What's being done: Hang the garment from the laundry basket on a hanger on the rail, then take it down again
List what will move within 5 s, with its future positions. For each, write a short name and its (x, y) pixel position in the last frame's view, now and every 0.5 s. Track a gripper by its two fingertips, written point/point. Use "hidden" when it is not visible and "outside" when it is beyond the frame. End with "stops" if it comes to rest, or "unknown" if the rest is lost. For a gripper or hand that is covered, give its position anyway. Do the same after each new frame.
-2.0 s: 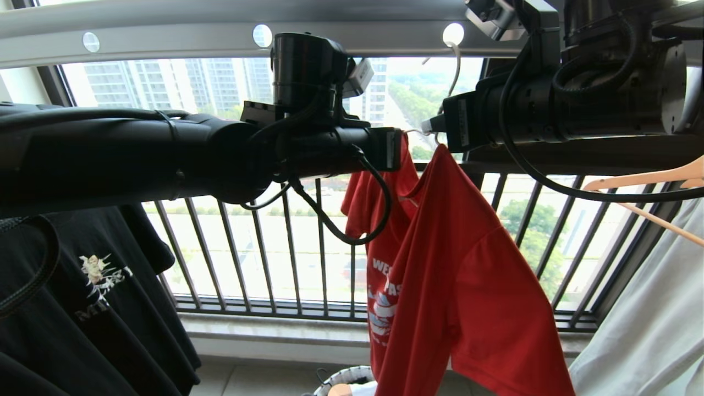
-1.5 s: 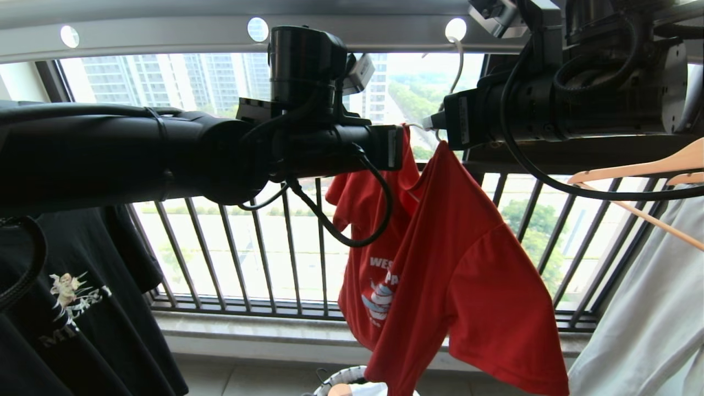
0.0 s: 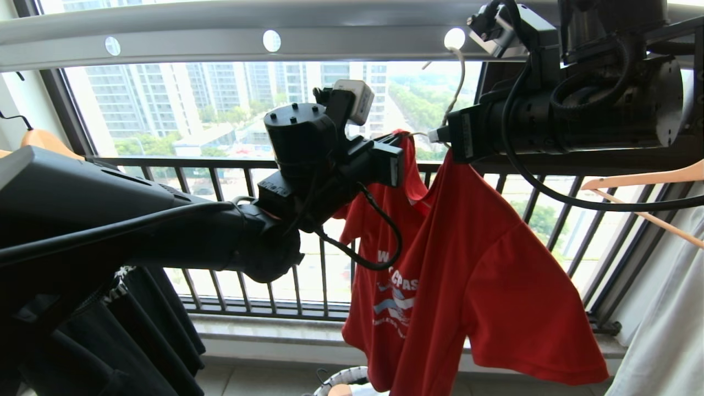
robot's left gripper: (400, 130)/(402, 131) (404, 128)/(406, 129) (405, 126)/(407, 127) (407, 126)/(409, 127) (399, 114)/(425, 123) (383, 134)/(431, 155) (380, 153)/(399, 158) (399, 197)/(407, 200) (398, 213)/(428, 224) (402, 219)/(440, 235) (421, 226)/(457, 243)

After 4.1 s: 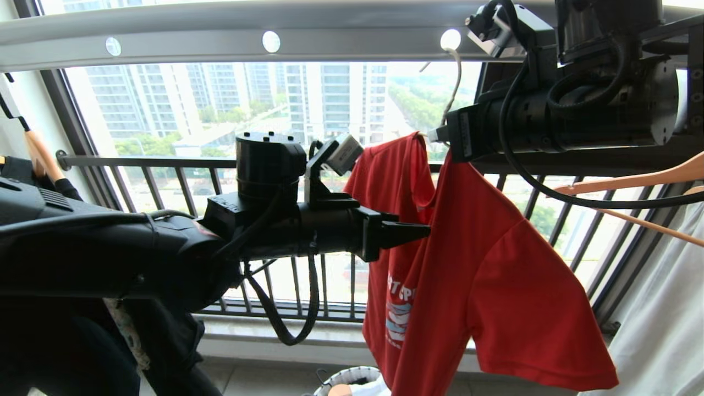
red printed T-shirt: (468, 280) (470, 281) (473, 282) (476, 283) (482, 287) (490, 294) stops
robot's left gripper: (398, 213)/(430, 226) (404, 219)/(443, 235) (424, 227)/(456, 242) (444, 231)/(446, 232) (466, 248)/(468, 249) (475, 264)/(477, 266) (457, 240)/(471, 249) (404, 185)/(441, 201) (368, 145)/(413, 151) (379, 154)/(427, 160) (385, 159)/(422, 164)

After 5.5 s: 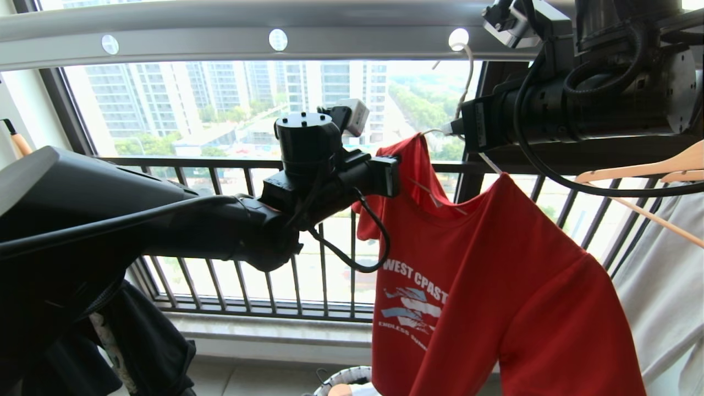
red printed T-shirt: (492, 295) (489, 295) (492, 295) (495, 295) (494, 297) (480, 296) (479, 298) (480, 299) (479, 299) (478, 299) (482, 295)
robot's left gripper: (399, 153)/(401, 153) (389, 140)/(390, 140) (382, 151)/(383, 152) (374, 148)/(396, 150) (363, 144)/(413, 148) (349, 118)/(412, 119) (346, 126)/(411, 129) (327, 168)/(357, 172) (250, 198)/(252, 199) (229, 214)/(231, 214) (211, 204)/(213, 204)
robot's right gripper: (449, 127)/(451, 127) (450, 127)/(452, 127) (451, 126)/(452, 126) (451, 127)/(453, 126) (456, 132)/(457, 131) (447, 144)/(473, 138) (493, 151)/(541, 140) (629, 228)/(639, 223) outside outside/(689, 367) (607, 368)/(646, 314)

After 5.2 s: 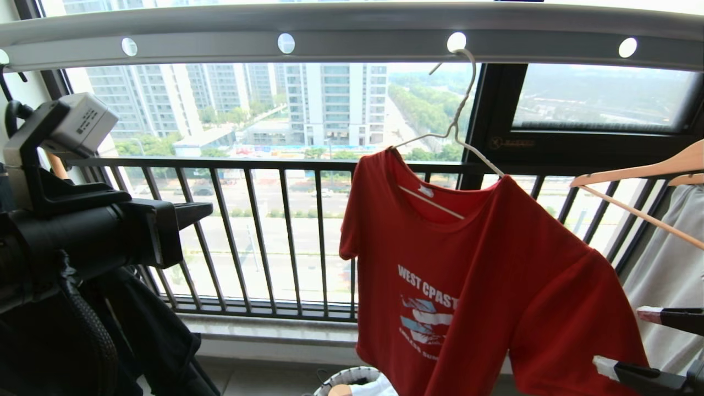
red printed T-shirt: (484, 294) (475, 294) (468, 297) (480, 303) (500, 306) (488, 299) (476, 292) (465, 286) (478, 295) (472, 299) (479, 298)
white wire hanger: (458, 171) (456, 172) (455, 176) (466, 180) (475, 179) (466, 176) (456, 173) (449, 171) (460, 176) stops
robot's left gripper: (208, 202)/(210, 202) (200, 197)/(202, 197) (198, 199)/(200, 200) (194, 195)/(196, 196) (189, 195)/(191, 195) (147, 230)/(149, 230) (75, 267)/(78, 267) outside outside outside outside
robot's right gripper: (596, 358)/(636, 311) (578, 336)/(578, 335) (592, 368)/(593, 367) (600, 379)/(603, 374) outside/(648, 361) outside outside outside outside outside outside

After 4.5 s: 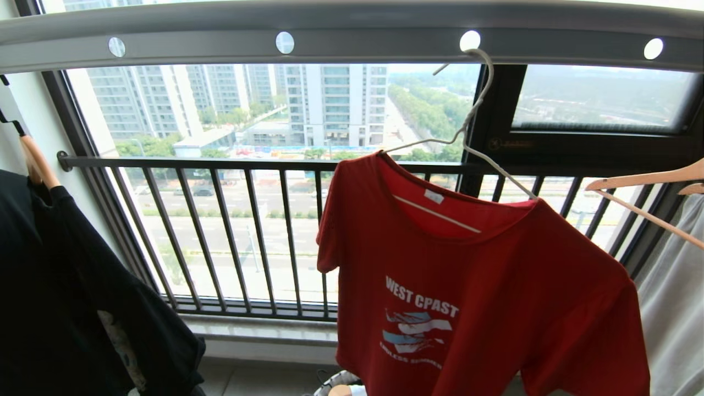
red printed T-shirt: (472, 299) (479, 298) (465, 287) (453, 279) (460, 284) (472, 294) (475, 296) (474, 293) (458, 284) (452, 278) (462, 284)
white wire hanger: (464, 180) (460, 178) (449, 173) (442, 169) (449, 171) (461, 176) (462, 177) (456, 175) (445, 171) (443, 169) (453, 172)

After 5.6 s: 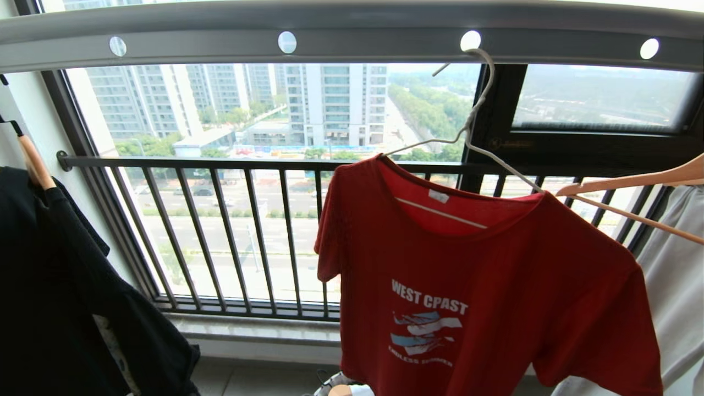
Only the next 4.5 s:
red printed T-shirt: (479, 297) (469, 296) (464, 287) (454, 279) (454, 275) (437, 264) (444, 262) (443, 255) (455, 260) (466, 260)
white wire hanger: (468, 178) (458, 177) (450, 174) (444, 169) (448, 168) (440, 165) (442, 162) (451, 157) (467, 155) (483, 146)
robot's right gripper: outside (621, 137)/(626, 135) (532, 143)/(549, 132) (471, 148)/(495, 133) (432, 155)/(459, 138) (418, 162)/(439, 147) (428, 152)/(429, 151) (438, 146)/(440, 145) (451, 148)/(453, 147) (469, 130)/(470, 129)

